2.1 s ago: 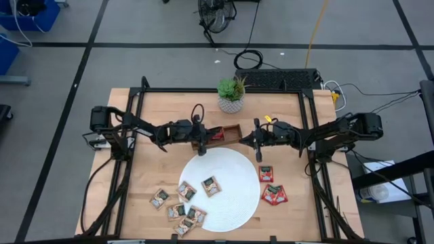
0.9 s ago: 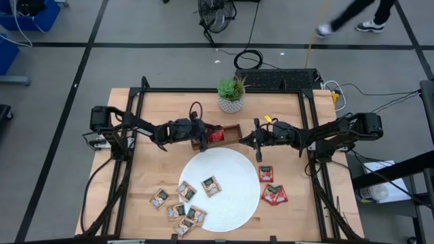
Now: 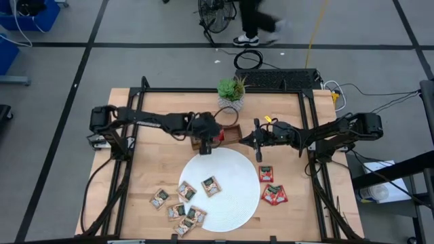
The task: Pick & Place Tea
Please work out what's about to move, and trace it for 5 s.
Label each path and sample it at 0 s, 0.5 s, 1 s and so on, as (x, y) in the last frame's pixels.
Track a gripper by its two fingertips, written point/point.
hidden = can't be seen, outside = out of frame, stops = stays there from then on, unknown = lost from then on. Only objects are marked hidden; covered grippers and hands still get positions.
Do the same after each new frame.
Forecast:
robot's left gripper: (216, 135)/(216, 136) (218, 137)/(218, 137) (218, 141)/(218, 141) (216, 135)/(216, 135) (217, 142)/(217, 142) (220, 135)/(220, 137) (227, 145)/(227, 146) (227, 147)/(226, 150) stops
robot's right gripper: (237, 141)/(237, 141) (237, 141)/(237, 141) (238, 141)/(238, 141) (238, 141)/(238, 141) (238, 141)/(238, 141) (237, 141)/(237, 141) (241, 161)/(241, 160) (263, 179)/(263, 169) (264, 184)/(265, 175) (266, 182)/(267, 173) (265, 175)/(265, 174)

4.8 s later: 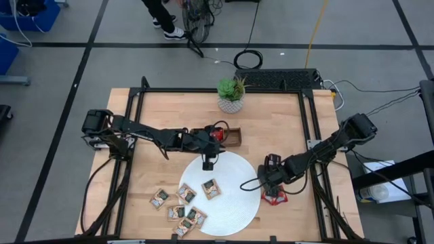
red tea packet: hidden (258, 152) (250, 137) (245, 132) (244, 131) (234, 132) (223, 134) (217, 135) stops
robot's left gripper: (226, 148)/(226, 151) (232, 144)/(232, 147) (231, 129)/(233, 132) (241, 125)/(244, 133) (240, 122)/(243, 127) (241, 126)/(241, 126) (228, 131)/(228, 131) (215, 136)/(215, 136) (218, 135)/(218, 135) (219, 132)/(219, 133) (220, 127)/(220, 132)
robot's right gripper: (267, 178)/(268, 175) (255, 153)/(255, 153) (246, 137)/(246, 137) (242, 134)/(242, 134) (241, 133)/(241, 133) (239, 138)/(239, 136) (243, 134)/(245, 130) stops

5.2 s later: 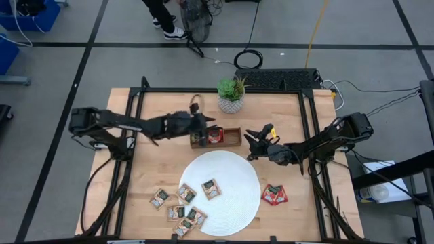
robot's left gripper: (217, 120)/(218, 125) (216, 141)/(216, 141) (216, 141)/(216, 141) (215, 141)/(215, 141) (215, 143)/(215, 143) (214, 136)/(214, 136) (215, 136)/(215, 136) (224, 139)/(224, 139) (220, 148)/(220, 150) (214, 137)/(215, 148) (214, 137)/(215, 150)
robot's right gripper: (244, 133)/(245, 131) (244, 133)/(246, 130) (244, 133)/(246, 130) (244, 133)/(246, 130) (244, 133)/(246, 130) (244, 133)/(246, 130) (244, 133)/(246, 130) (244, 136)/(245, 133) (253, 163)/(254, 156) (270, 200)/(271, 191) (266, 207)/(267, 198)

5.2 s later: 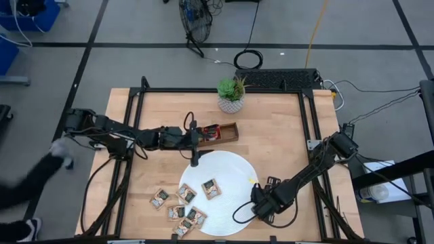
red tea packet: hidden hidden (256, 170) (246, 164) (233, 155) (231, 153) (231, 152) (230, 150) (229, 145) (228, 143) (228, 141)
robot's left gripper: (214, 138)/(215, 150) (214, 138)/(215, 150) (215, 137)/(215, 149) (218, 138)/(220, 148) (228, 140)/(230, 150) (231, 143)/(232, 152) (231, 143)/(232, 153) (230, 142)/(231, 147) (230, 141)/(230, 141) (230, 143)/(230, 143) (229, 137)/(229, 137)
robot's right gripper: (265, 206)/(267, 197) (262, 197)/(262, 196) (261, 178)/(261, 178) (234, 160)/(234, 160) (228, 156)/(228, 156) (228, 155)/(228, 155) (228, 154)/(228, 154) (228, 154)/(228, 154) (228, 160)/(229, 158) (232, 177)/(233, 174) (237, 176)/(238, 173)

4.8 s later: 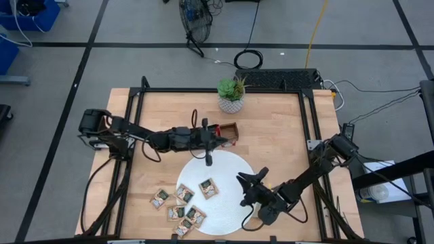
red tea packet: (228, 142) (228, 140) (226, 139) (226, 138) (226, 138) (226, 139) (226, 139) (226, 139) (220, 134) (214, 133) (211, 135)
robot's left gripper: (229, 140)/(229, 140) (229, 137)/(229, 137) (229, 137)/(229, 137) (229, 136)/(229, 136) (229, 137)/(229, 137) (229, 137)/(229, 137) (229, 137)/(229, 137) (229, 137)/(229, 137) (223, 128)/(223, 128) (215, 125)/(215, 125) (215, 133)/(215, 133)
robot's right gripper: (237, 175)/(238, 173) (243, 177)/(243, 174) (248, 192)/(247, 188) (250, 186)/(249, 183) (249, 177)/(248, 174) (243, 175)/(242, 172) (243, 176)/(242, 173) (243, 176)/(242, 173) (244, 178)/(244, 176) (247, 178)/(246, 175) (246, 170)/(246, 167)

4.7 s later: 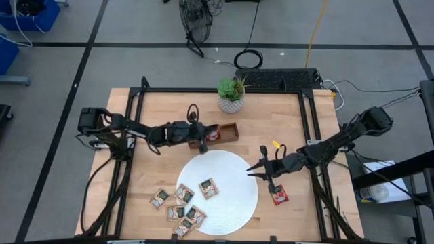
robot's left gripper: (216, 129)/(216, 129) (213, 133)/(213, 133) (213, 130)/(213, 130) (213, 132)/(213, 132) (214, 133)/(214, 133) (214, 133)/(214, 133) (214, 133)/(214, 133) (213, 132)/(214, 133) (212, 125)/(214, 131) (212, 120)/(215, 131) (214, 138)/(214, 138)
robot's right gripper: (246, 174)/(246, 171) (246, 168)/(245, 166) (244, 163)/(244, 161) (243, 161)/(243, 158) (243, 161)/(243, 158) (243, 161)/(243, 158) (243, 161)/(243, 158) (243, 161)/(243, 158) (243, 161)/(243, 158) (244, 159)/(244, 156) (244, 152)/(245, 149)

